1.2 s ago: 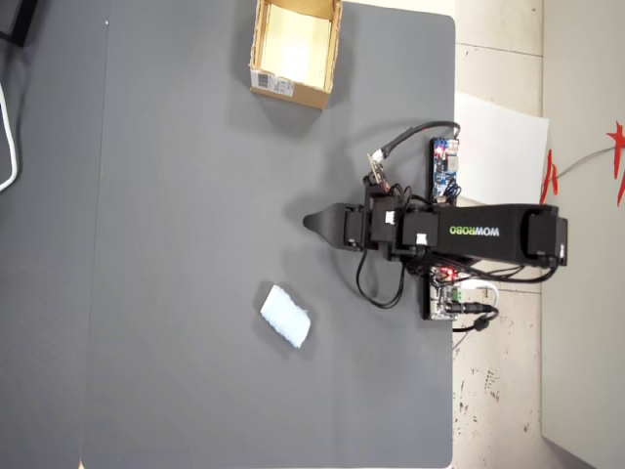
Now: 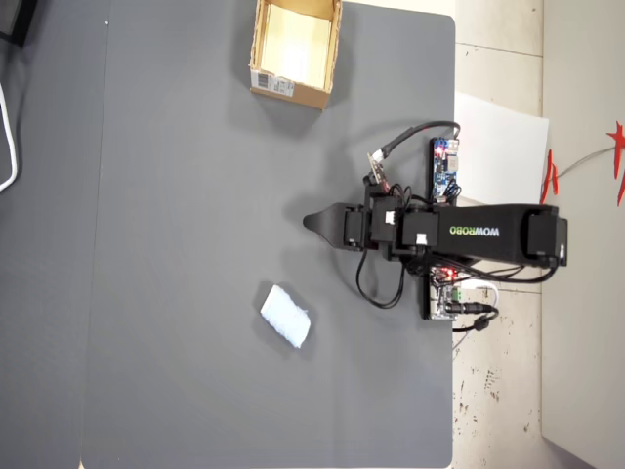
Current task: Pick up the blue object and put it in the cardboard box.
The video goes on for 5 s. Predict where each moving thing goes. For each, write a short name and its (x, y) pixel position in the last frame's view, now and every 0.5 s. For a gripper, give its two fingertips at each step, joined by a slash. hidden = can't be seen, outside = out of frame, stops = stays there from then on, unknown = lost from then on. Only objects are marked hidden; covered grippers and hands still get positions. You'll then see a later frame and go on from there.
light blue sponge: (286, 316) (286, 316) (286, 316) (286, 316) (286, 316) (285, 319) (284, 320) (285, 310) (281, 297) (299, 212) (298, 105)
black robot gripper: (303, 222)/(308, 223) (303, 222)/(308, 223) (302, 225)/(306, 225) (306, 248)/(310, 247) (294, 284)/(305, 278) (279, 318)/(299, 301) (275, 332)/(296, 310) (275, 319)/(292, 306) (266, 305)/(287, 295) (284, 206)/(303, 211) (290, 84)/(305, 106)

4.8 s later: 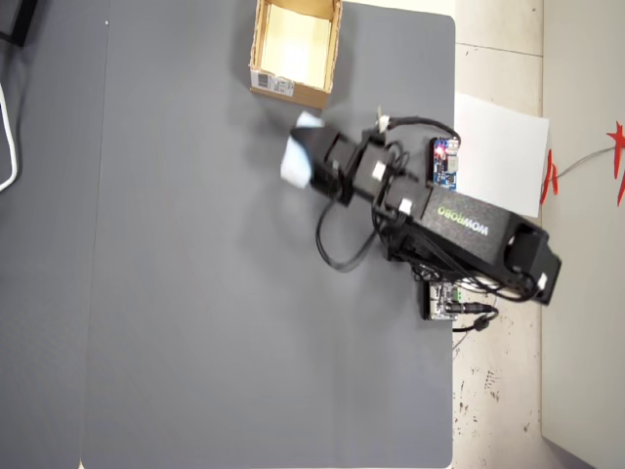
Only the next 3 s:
light blue sponge: (302, 149) (292, 37) (295, 34) (285, 35) stops
black robot gripper: (290, 132)/(307, 149) (290, 12)/(302, 41) (299, 7)/(303, 50) (283, 23)/(290, 62) (263, 129)/(277, 139) (289, 191)/(297, 195) (302, 217)/(306, 218)

